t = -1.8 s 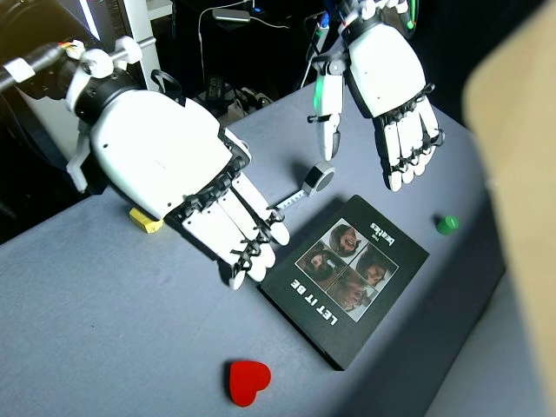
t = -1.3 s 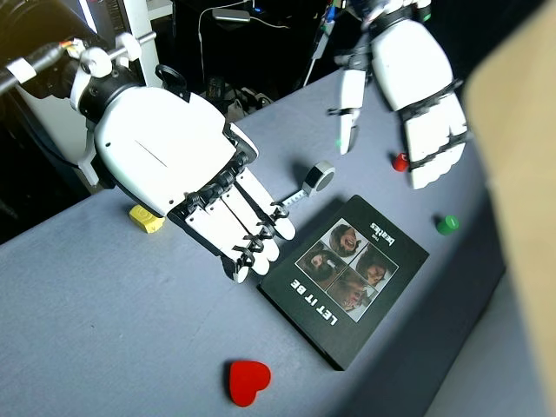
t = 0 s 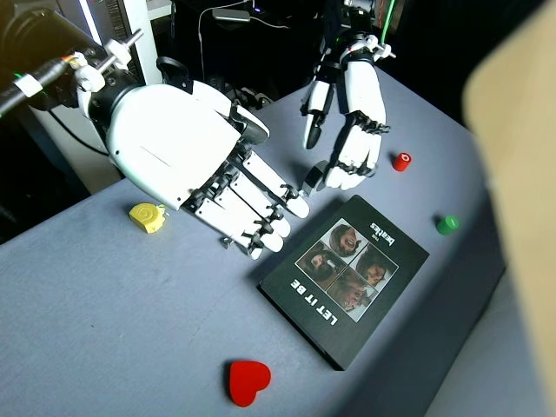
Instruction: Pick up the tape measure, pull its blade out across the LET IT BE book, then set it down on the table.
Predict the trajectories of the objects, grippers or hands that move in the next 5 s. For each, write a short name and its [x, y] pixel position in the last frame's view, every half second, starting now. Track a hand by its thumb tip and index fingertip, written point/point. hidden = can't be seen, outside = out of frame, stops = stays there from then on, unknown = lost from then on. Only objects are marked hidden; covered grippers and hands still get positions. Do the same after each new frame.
silver tape measure: [318, 179] [318, 179] [318, 179] [317, 179] [316, 178] [316, 178] [314, 174] [324, 171] [356, 175] [388, 178] [407, 176]
left robot hand: [265, 139]/[306, 214] [265, 138]/[308, 209] [264, 141]/[306, 214] [265, 141]/[306, 213] [265, 141]/[306, 213] [266, 139]/[308, 211] [266, 138]/[309, 209] [277, 143]/[317, 207] [306, 155]/[342, 201] [335, 169]/[368, 205] [347, 198]/[378, 223]
right robot hand: [308, 147]/[331, 184] [319, 152]/[341, 183] [312, 153]/[334, 183] [311, 156]/[332, 186] [311, 159]/[330, 189] [313, 162]/[329, 190] [311, 162]/[324, 187] [319, 162]/[331, 184] [349, 166]/[364, 190] [379, 169]/[396, 196] [395, 166]/[415, 192]

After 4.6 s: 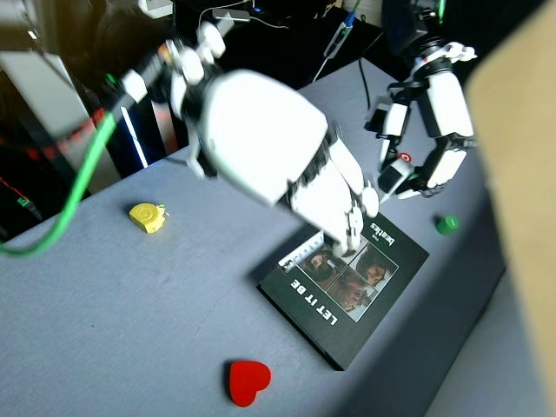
silver tape measure: [394, 177] [410, 175] stops
left robot hand: [341, 172]/[374, 213] [349, 204]/[380, 226] [358, 219]/[391, 240] [358, 228]/[389, 247] [358, 238]/[387, 255] [350, 236]/[376, 248] [352, 236]/[380, 248] [350, 237]/[378, 249] [350, 237]/[377, 248] [351, 237]/[374, 246] [350, 235]/[361, 241]
right robot hand: [384, 169]/[400, 196] [398, 165]/[419, 191] stops

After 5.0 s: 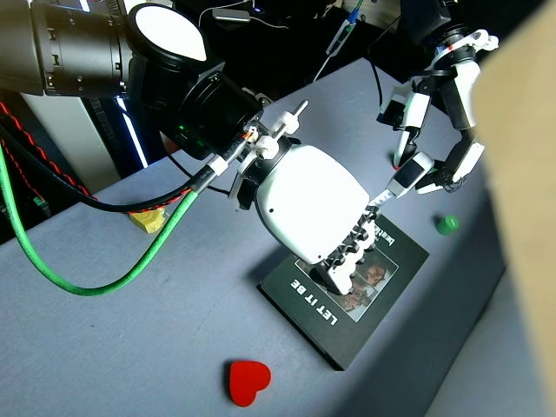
left robot hand: [350, 235]/[361, 241] [337, 245]/[350, 252] [325, 255]/[338, 263] [312, 267]/[326, 277] [300, 282]/[314, 295] [282, 314]/[300, 327] [268, 346]/[284, 361] [263, 356]/[279, 374] [261, 353]/[279, 371] [259, 340]/[289, 380] [280, 296]/[323, 383]

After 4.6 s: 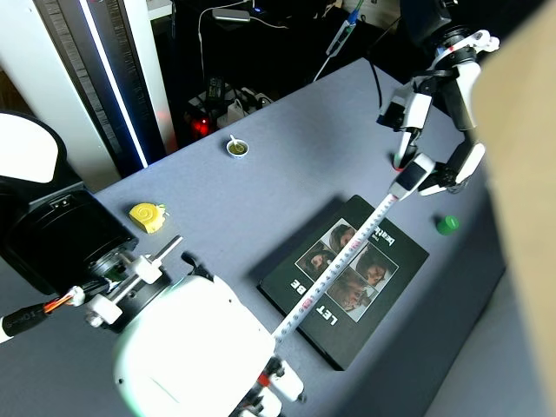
silver tape measure: [412, 176] [416, 179] [420, 182] [427, 186] [430, 186] [426, 185] [418, 185] [412, 188] [415, 189] [421, 189] [421, 186]
left robot hand: [258, 337]/[292, 383] [285, 285]/[331, 383] [303, 241]/[356, 361] [307, 206]/[358, 309] [285, 193]/[335, 285] [254, 177]/[305, 255] [236, 171]/[289, 241] [232, 169]/[282, 238] stops
right robot hand: [398, 166]/[422, 193] [404, 168]/[427, 195] [410, 171]/[432, 197] [417, 175]/[438, 200] [419, 176]/[440, 200] [415, 176]/[435, 199] [407, 176]/[427, 198] [402, 179]/[420, 202] [406, 180]/[423, 202] [411, 180]/[430, 203] [412, 176]/[430, 199]

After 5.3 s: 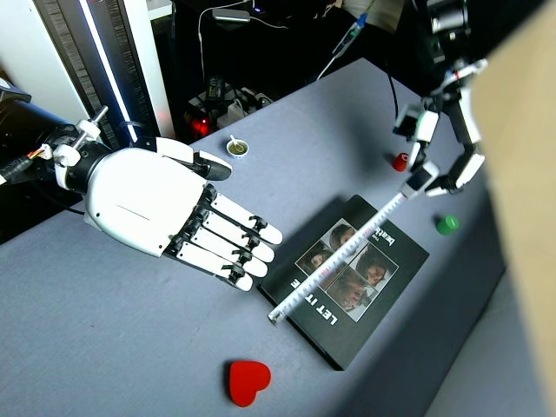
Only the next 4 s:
silver tape measure: [419, 180] [385, 155] [358, 152] [342, 157] [337, 161] [341, 172] [343, 178] stops
left robot hand: [229, 171]/[281, 239] [230, 171]/[281, 238] [230, 171]/[281, 238] [229, 172]/[280, 238] [228, 173]/[280, 238] [228, 173]/[279, 238] [224, 181]/[266, 233] [217, 194]/[245, 225] [212, 204]/[228, 219]
right robot hand: [410, 169]/[428, 193] [377, 144]/[393, 169] [351, 142]/[366, 165] [336, 148]/[350, 170] [330, 152]/[346, 175] [341, 152]/[370, 183] [366, 153]/[404, 181] [394, 156]/[433, 169] [417, 157]/[457, 160]

